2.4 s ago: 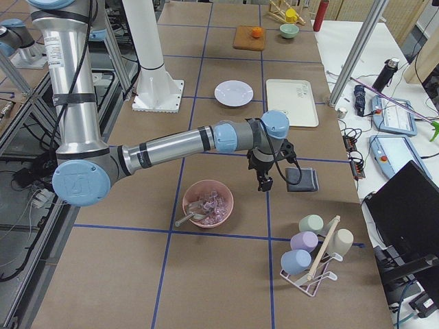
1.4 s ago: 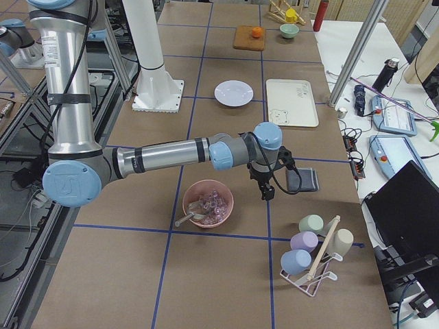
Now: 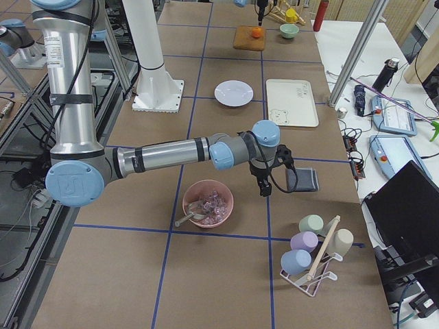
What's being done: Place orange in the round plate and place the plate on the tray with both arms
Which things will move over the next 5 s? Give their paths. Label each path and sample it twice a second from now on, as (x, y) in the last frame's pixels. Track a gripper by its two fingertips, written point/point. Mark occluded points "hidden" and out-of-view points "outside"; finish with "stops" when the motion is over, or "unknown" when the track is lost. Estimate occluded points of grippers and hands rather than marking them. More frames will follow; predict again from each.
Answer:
orange: (257, 32) (257, 32) (257, 33) (258, 34) (259, 35) (258, 40) (249, 62) (239, 84) hidden hidden hidden
robot's left gripper: (263, 19)/(261, 25) (262, 22)/(260, 29) (260, 27)/(259, 34) (258, 30)/(257, 36) (259, 31)/(258, 36) (259, 39)/(260, 44) (246, 65)/(248, 71) (238, 83)/(240, 90) (232, 88)/(234, 95) (232, 89)/(233, 96) (235, 84)/(237, 93)
robot's right gripper: (254, 175)/(263, 194) (253, 174)/(261, 193) (252, 173)/(260, 192) (251, 173)/(260, 191) (252, 172)/(261, 191) (253, 172)/(262, 190) (255, 166)/(263, 184) (255, 156)/(261, 174) (259, 137)/(263, 155) (256, 118)/(259, 135) (246, 104)/(245, 119)

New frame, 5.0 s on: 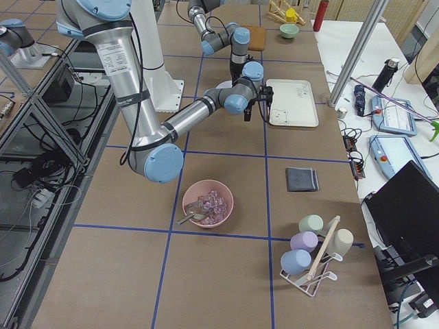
orange: hidden hidden hidden (233, 91) (234, 90) (235, 89) (236, 88) (246, 85) (257, 83) (277, 88) (291, 92)
round white plate: (234, 93) (234, 93) (234, 93) (234, 93) (235, 92) (236, 90) (237, 88) (245, 86) (253, 83) (273, 88) (286, 91)
robot's left gripper: (234, 85)/(236, 94) (244, 68)/(247, 74) (248, 51)/(252, 56) (248, 50)/(252, 55) (248, 50)/(252, 55) (248, 49)/(253, 54) (249, 49)/(253, 54) (249, 45)/(254, 50) (251, 41)/(256, 45) (255, 35)/(260, 40) (253, 33)/(258, 38)
robot's right gripper: (247, 105)/(246, 120) (239, 95)/(236, 110) (238, 93)/(233, 108) (233, 95)/(228, 109) (231, 97)/(227, 107) (229, 99)/(228, 103) (231, 93)/(231, 95) (235, 89)/(235, 90) (246, 87)/(246, 87) (263, 90)/(263, 91) (276, 90)/(275, 91)

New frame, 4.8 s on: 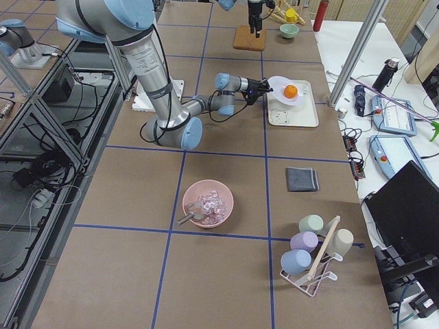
orange: (290, 91) (294, 94) (297, 97) stops
robot's left gripper: (254, 34)/(258, 38) (253, 33)/(258, 37) (253, 33)/(258, 37) (253, 33)/(258, 37) (253, 33)/(258, 38) (255, 29)/(258, 33) (256, 14)/(255, 20) outside/(257, 7) outside/(256, 6) (257, 0)/(254, 7) (254, 2)/(252, 8)
robot's right gripper: (272, 91)/(272, 92) (279, 92)/(279, 93) (280, 92)/(278, 95) (272, 83)/(264, 93) (269, 85)/(259, 98) (272, 100)/(263, 116) (284, 125)/(280, 145) (281, 155)/(287, 175) (272, 175)/(283, 195) (265, 175)/(276, 195) (264, 174)/(274, 194)

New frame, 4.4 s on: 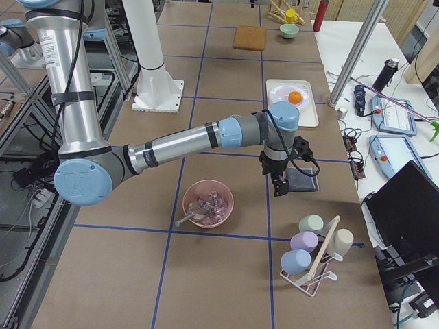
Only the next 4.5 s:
robot's right gripper: (266, 175)/(277, 195) (264, 174)/(275, 194) (260, 172)/(270, 193) (260, 176)/(270, 196) (257, 175)/(267, 195) (247, 172)/(256, 192) (230, 173)/(236, 193) (224, 165)/(230, 184) (221, 157)/(227, 176) (221, 162)/(227, 181)

